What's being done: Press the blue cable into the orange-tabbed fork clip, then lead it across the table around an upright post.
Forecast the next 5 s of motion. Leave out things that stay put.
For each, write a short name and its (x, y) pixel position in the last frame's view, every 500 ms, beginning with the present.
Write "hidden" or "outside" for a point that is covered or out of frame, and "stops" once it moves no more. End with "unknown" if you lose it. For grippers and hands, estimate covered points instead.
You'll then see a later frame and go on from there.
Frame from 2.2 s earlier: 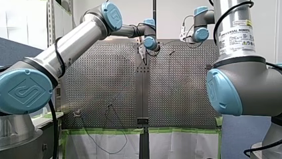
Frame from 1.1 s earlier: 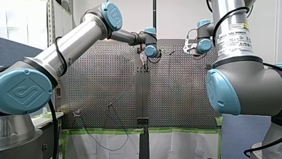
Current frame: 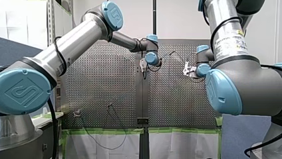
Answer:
blue cable: (129, 97) (131, 95) (134, 94) (137, 93) (139, 91) (142, 90) (145, 89) (147, 89) (148, 89) stops
robot's right gripper: (196, 75) (197, 81) (201, 89) (211, 96) (213, 103) (215, 109) (219, 116) (221, 125) (221, 138) (221, 146) (222, 144)

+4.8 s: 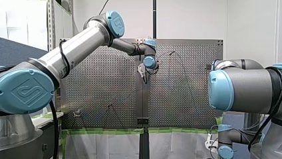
robot's left gripper: (156, 66) (156, 65) (158, 57) (160, 55) (163, 47) (166, 44) (173, 53) (174, 50) (173, 43) (173, 35) (170, 37)

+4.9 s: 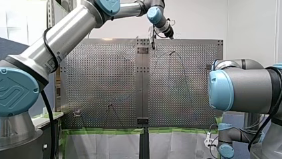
robot's left gripper: (171, 35) (170, 42) (170, 42) (165, 45) (163, 45) (162, 45) (160, 46) (160, 46) (160, 46) (160, 46) (157, 40)

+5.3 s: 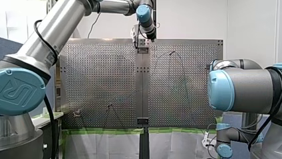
robot's left gripper: (152, 37) (146, 30) (146, 21) (144, 19) (144, 26) (145, 33) (144, 41) (144, 48) (142, 54) (140, 60) (138, 65)

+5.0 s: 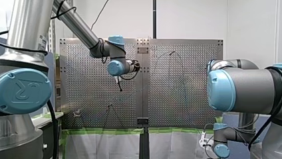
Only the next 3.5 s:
robot's left gripper: (138, 65) (134, 71) (127, 82) (121, 91) stops

